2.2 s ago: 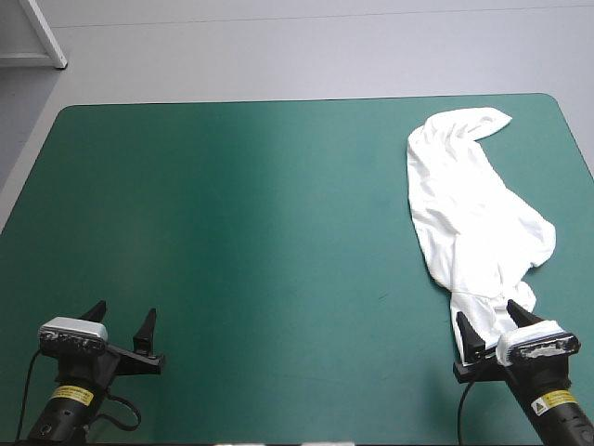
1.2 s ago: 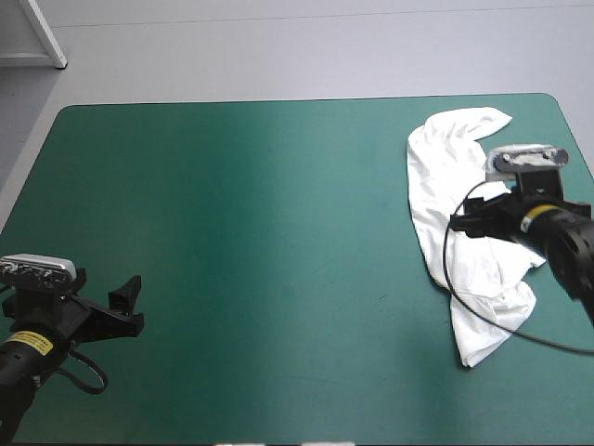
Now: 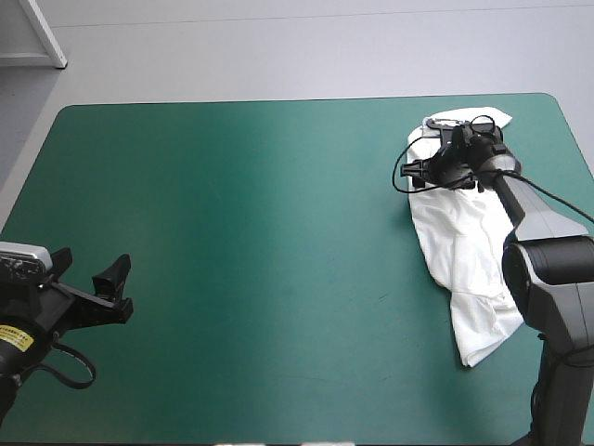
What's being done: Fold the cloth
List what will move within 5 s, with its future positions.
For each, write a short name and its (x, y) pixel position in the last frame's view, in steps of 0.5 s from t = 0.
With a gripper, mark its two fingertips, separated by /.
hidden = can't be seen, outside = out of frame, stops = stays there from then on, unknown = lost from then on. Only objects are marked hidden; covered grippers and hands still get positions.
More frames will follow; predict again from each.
white t-shirt: (475, 228) (462, 223) (359, 245) (269, 265) stops
left gripper: (68, 248)/(126, 255) (67, 246)/(124, 254) (63, 243)/(120, 251) (61, 241)/(118, 249) (69, 240)/(123, 246) (81, 237)/(131, 240) (117, 215)/(154, 217) (148, 200)/(177, 200) (155, 213)/(179, 212) (170, 215)/(176, 215) (166, 221)/(170, 221)
right gripper: (436, 179)/(445, 178) (421, 175)/(426, 174) (305, 231)/(308, 228) (209, 277)/(214, 272) (260, 248)/(278, 237) (315, 234)/(346, 219) (389, 297)/(428, 286) (403, 320)/(443, 310) (406, 321)/(444, 314) (416, 292)/(452, 288) (399, 293)/(410, 291)

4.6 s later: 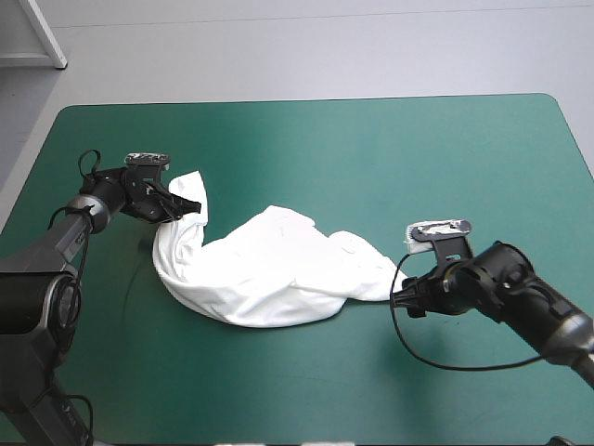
white t-shirt: (267, 265) (265, 266) (263, 241) (252, 176) (269, 171) (272, 204) (254, 228) (243, 242) stops
left gripper: (171, 215)/(175, 215) (163, 220)/(167, 220) (129, 180)/(135, 180) (45, 112)/(48, 112) outside outside outside (139, 171)/(144, 172) (115, 149)/(145, 152) (85, 236)/(122, 239) (97, 305)/(134, 306)
right gripper: (407, 291)/(442, 286) (397, 290)/(402, 289) (404, 222)/(409, 221) (503, 124)/(510, 122) outside outside outside (376, 160)/(382, 159) (393, 147)/(424, 142) (415, 168)/(451, 162) (418, 182)/(455, 176)

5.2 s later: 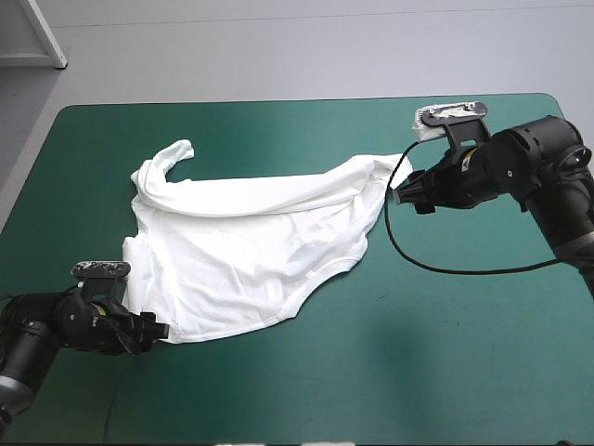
white t-shirt: (245, 242) (245, 242) (245, 242) (245, 242) (249, 218) (255, 176) (281, 124) (285, 144) (274, 193) (266, 218) (269, 225)
left gripper: (117, 327)/(152, 327) (126, 327)/(158, 325) (140, 326)/(145, 326) (140, 326)/(145, 326) (109, 262)/(115, 263) (54, 147)/(60, 148) outside outside outside (112, 82)/(122, 83) (134, 115)/(157, 119)
right gripper: (413, 185)/(449, 179) (412, 185)/(448, 179) (384, 196)/(415, 192) (373, 204)/(388, 201) (380, 168)/(385, 166) (393, 97)/(398, 96) (509, 19)/(516, 18) outside (459, 15)/(466, 15) (377, 54)/(385, 52) (356, 87)/(370, 84)

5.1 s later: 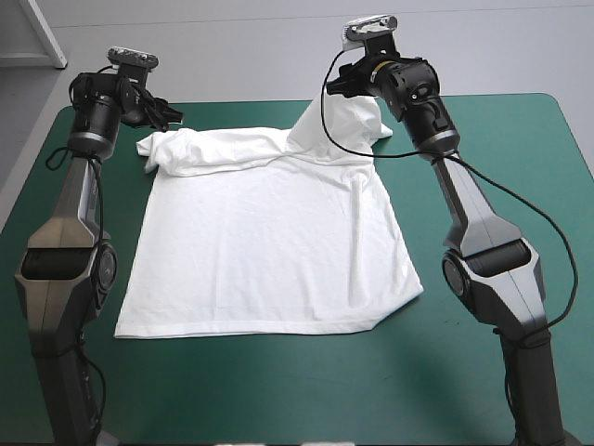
white t-shirt: (269, 227) (269, 227) (269, 227) (269, 227) (269, 227) (270, 227) (270, 227) (273, 214) (279, 181) (286, 148) (286, 145)
left gripper: (140, 124)/(167, 128) (118, 132)/(150, 136) (96, 194)/(134, 196) (95, 287)/(132, 288) (119, 318)/(148, 318) (128, 317)/(148, 317) (137, 316)/(147, 316) (121, 273)/(125, 273) (67, 166)/(70, 166) (13, 59)/(15, 59) outside
right gripper: (350, 96)/(366, 93) (360, 93)/(392, 88) (375, 124)/(411, 118) (400, 227)/(434, 221) (415, 292)/(446, 286) (408, 292)/(429, 288) (401, 292)/(412, 290) (411, 252)/(417, 250) (447, 150)/(453, 148) (483, 48)/(490, 46) outside

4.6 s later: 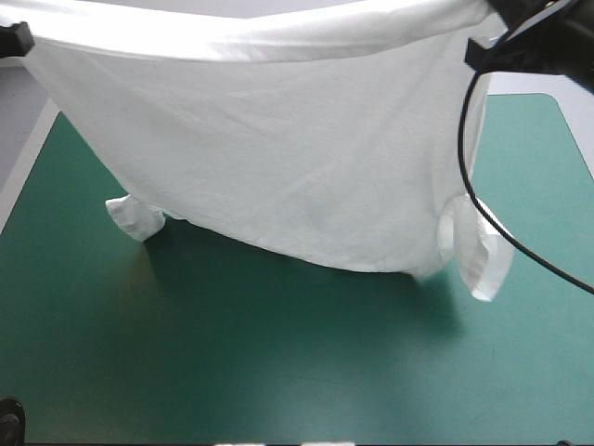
white t-shirt: (288, 139) (285, 147) (280, 139) (295, 106) (309, 114) (308, 174) (312, 231) (313, 276) (313, 282) stops
left gripper: (0, 33)/(2, 33) outside outside outside (148, 75)/(153, 76) (166, 197)/(170, 198) (144, 302)/(148, 303) (133, 355)/(143, 356) (135, 320)/(158, 324) (153, 287)/(174, 291) (171, 253)/(189, 258)
right gripper: (492, 23)/(499, 21) outside outside outside (426, 72)/(432, 70) (420, 205)/(425, 204) (453, 320)/(458, 319) (460, 380)/(472, 379) (443, 363)/(475, 360) (440, 327)/(473, 325) (439, 291)/(471, 288)

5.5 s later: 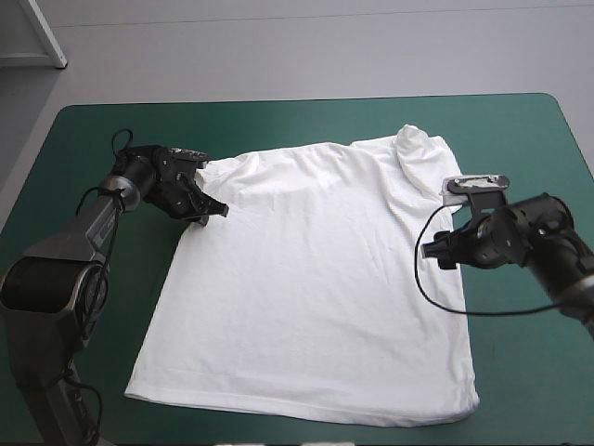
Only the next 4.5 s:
white t-shirt: (313, 282) (313, 282) (313, 282) (313, 282) (317, 253) (320, 142) (318, 129) (310, 107) (314, 125) (318, 148)
left gripper: (191, 217)/(206, 223) (195, 220)/(204, 222) (198, 221)/(202, 222) (200, 219)/(205, 220) (188, 173)/(193, 174) (133, 56)/(139, 57) (122, 30)/(127, 31) (150, 18)/(155, 19) (178, 78)/(182, 79) (199, 136)/(203, 137)
right gripper: (437, 251)/(469, 248) (436, 236)/(456, 234) (438, 225)/(444, 224) (439, 222)/(444, 221) (451, 176)/(456, 175) (494, 79)/(500, 78) (504, 50)/(511, 49) (464, 9)/(470, 9) (436, 68)/(442, 67) (423, 137)/(428, 136)

